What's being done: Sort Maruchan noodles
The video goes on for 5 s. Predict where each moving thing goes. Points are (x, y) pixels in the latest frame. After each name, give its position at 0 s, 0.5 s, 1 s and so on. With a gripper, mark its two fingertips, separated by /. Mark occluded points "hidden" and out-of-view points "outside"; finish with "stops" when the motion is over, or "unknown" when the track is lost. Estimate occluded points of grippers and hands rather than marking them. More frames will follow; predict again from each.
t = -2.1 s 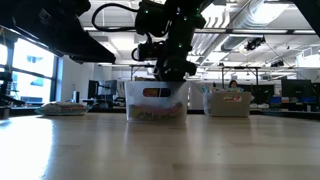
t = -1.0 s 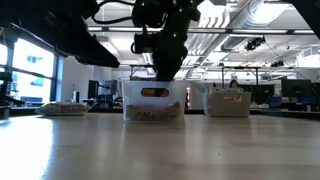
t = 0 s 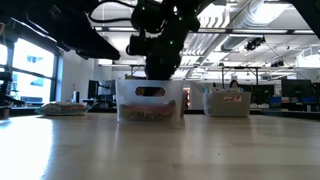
green and yellow lime chili shrimp ramen packet: (147, 111) (147, 111) (147, 110) (146, 110) (145, 111) (145, 111) (147, 101) (150, 77) (155, 62) (163, 52) (162, 44)
robot's left gripper: (120, 57)/(119, 55) (122, 68)/(121, 66) (137, 83)/(137, 81) (153, 98)/(154, 98) (147, 99)/(147, 100) (146, 105)/(146, 106) (150, 94)/(150, 94) (153, 68)/(153, 68) (156, 56)/(156, 56) (165, 41)/(165, 41) (165, 40)/(165, 40)
robot's right gripper: (144, 100)/(144, 100) (147, 83)/(147, 83) (173, 43)/(173, 43) (187, 42)/(187, 42) (185, 40)/(185, 40) (185, 40)/(185, 40) (187, 43)/(187, 43) (187, 58)/(185, 58) (175, 51)/(174, 38) (170, 51)/(168, 35) (165, 51)/(164, 39)

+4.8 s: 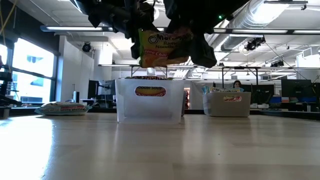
green and yellow lime chili shrimp ramen packet: (164, 48) (158, 38) (154, 45) (150, 53) (146, 60) (146, 78) (147, 85) (148, 91) (149, 96) stops
robot's left gripper: (165, 40)/(165, 40) (161, 35)/(161, 33) (126, 12)/(125, 8) (116, 22)/(115, 20) (116, 22)/(115, 21) (115, 23)/(115, 21) (115, 23)/(115, 22) (114, 26)/(113, 25) stops
robot's right gripper: (168, 57)/(165, 38) (161, 43)/(161, 38) (158, 51)/(157, 48) (156, 62)/(154, 61) (148, 59)/(147, 58) (148, 75)/(147, 74) (148, 89)/(147, 88) (150, 91)/(149, 87) (150, 84)/(150, 79) (147, 81)/(148, 76) (145, 68)/(145, 62)

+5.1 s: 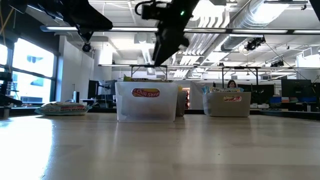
green and yellow lime chili shrimp ramen packet: (147, 98) (147, 97) (146, 97) (146, 97) (148, 95) stops
blue beef ramen packet: (63, 109) (63, 109) (63, 109) (63, 109) (63, 109) (63, 109) (63, 109) (63, 108) (85, 98) (100, 66) (127, 33)
robot's left gripper: (112, 27)/(112, 25) (113, 27)/(112, 26) (113, 27)/(112, 26) (113, 27)/(112, 26) (110, 47)/(110, 46) (97, 78)/(98, 79) (84, 104)/(84, 109) (80, 111)/(79, 114) (100, 90)/(100, 90) (110, 52)/(110, 52) (128, 17)/(128, 17)
robot's right gripper: (154, 66)/(153, 61) (164, 83)/(163, 83) (159, 80)/(159, 80) (153, 86)/(153, 86) (166, 79)/(166, 79) (179, 40)/(179, 40) (189, 34)/(189, 34) (189, 33)/(189, 33) (189, 38)/(189, 38) (168, 45)/(168, 45) (151, 16)/(155, 18)

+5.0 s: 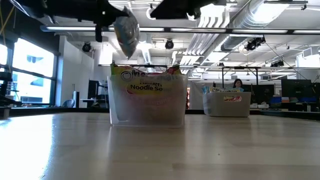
blue beef ramen packet: (127, 33) (132, 17) (136, 3) (136, 1) hidden hidden hidden hidden hidden (167, 27) (169, 8)
robot's left gripper: (128, 17)/(128, 17) outside outside outside outside outside outside outside outside (121, 29)/(120, 24) (138, 6)/outside
robot's right gripper: (151, 16)/(155, 18) (130, 14)/(145, 7) outside outside (122, 2)/outside (123, 4)/outside outside (138, 8)/(139, 7) (146, 31)/(146, 30) (171, 21)/(171, 21) outside

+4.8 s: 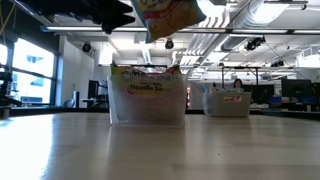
blue beef ramen packet: (168, 11) (169, 4) (171, 1) (168, 12) (162, 33) (164, 30) (165, 30) (189, 38) (214, 45) (221, 59) (223, 74)
robot's left gripper: (135, 20)/(133, 11) outside outside (148, 4)/(148, 4) (148, 20)/(148, 20) (152, 14)/(152, 14) (153, 15)/(153, 15) (151, 10)/(151, 8) (139, 7)/outside stops
robot's right gripper: outside outside outside outside/(186, 1) outside/(182, 1) (166, 15)/(168, 26) (161, 21)/(164, 30) (167, 22)/(168, 25) (218, 42)/(217, 42) (225, 56)/(224, 56) (228, 81)/(227, 80)

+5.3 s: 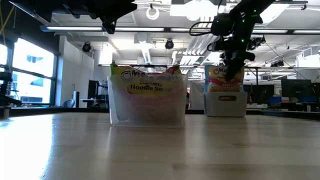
blue beef ramen packet: (225, 84) (221, 76) (221, 76) (224, 89) (222, 84) (224, 86) (226, 89) (227, 91) (228, 94) (230, 96) (230, 96)
robot's right gripper: (226, 81)/(226, 81) (221, 76)/(221, 75) (222, 75)/(222, 75) (226, 85)/(226, 85) (222, 80)/(222, 80) (220, 77)/(220, 78) (223, 78)/(223, 79) (228, 88)/(228, 88) (230, 92)/(230, 92) (229, 91)/(228, 90) (227, 72)/(227, 73)

